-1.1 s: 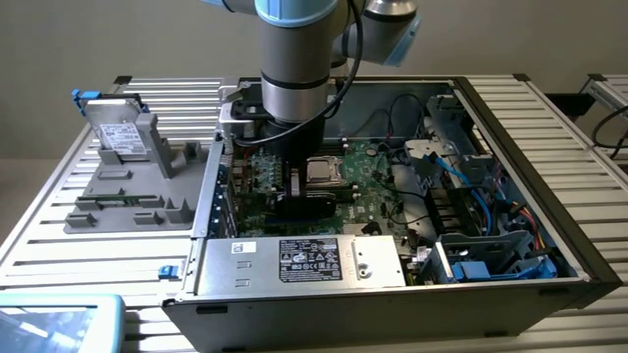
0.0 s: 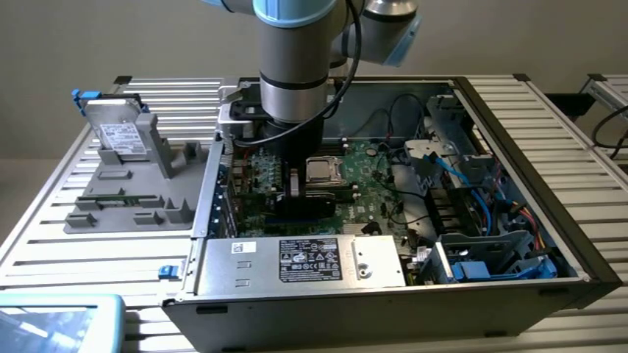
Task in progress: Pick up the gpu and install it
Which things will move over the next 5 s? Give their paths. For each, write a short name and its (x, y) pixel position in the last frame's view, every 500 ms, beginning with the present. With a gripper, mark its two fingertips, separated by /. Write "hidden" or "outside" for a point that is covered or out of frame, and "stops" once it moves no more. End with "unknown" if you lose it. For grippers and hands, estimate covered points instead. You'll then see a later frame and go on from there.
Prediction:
gripper: (291, 202)/(292, 211) (291, 202)/(291, 211) (291, 203)/(291, 212) (291, 203)/(291, 212) (291, 203)/(291, 212) (291, 203)/(292, 212) (291, 203)/(292, 212) (291, 203)/(291, 213) (291, 198)/(292, 215) (291, 189)/(292, 208) (291, 179)/(292, 198)

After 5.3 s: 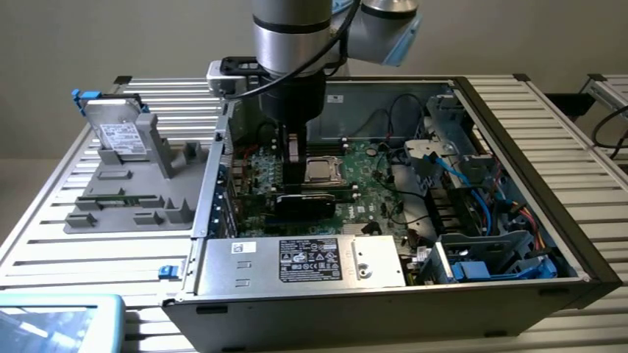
gripper: (291, 173)/(292, 192) (290, 172)/(291, 190) (290, 171)/(291, 190) (290, 171)/(291, 190) (291, 176)/(291, 186) (290, 181)/(290, 181) (284, 183)/(284, 184) (279, 186)/(279, 187) (278, 187)/(278, 188) stops

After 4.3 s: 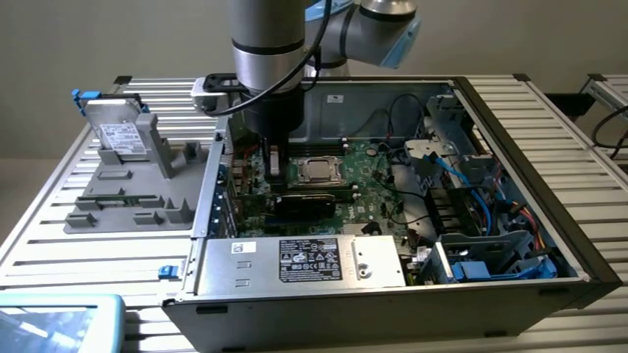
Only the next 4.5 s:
gripper: (278, 189)/(278, 190) (277, 191)/(277, 192) (277, 193)/(277, 194) (277, 191)/(277, 191) (282, 189)/(282, 190) (291, 191)/(291, 191) (296, 193)/(296, 194) (295, 196)/(295, 197) (294, 192)/(294, 193) (291, 187)/(291, 188)

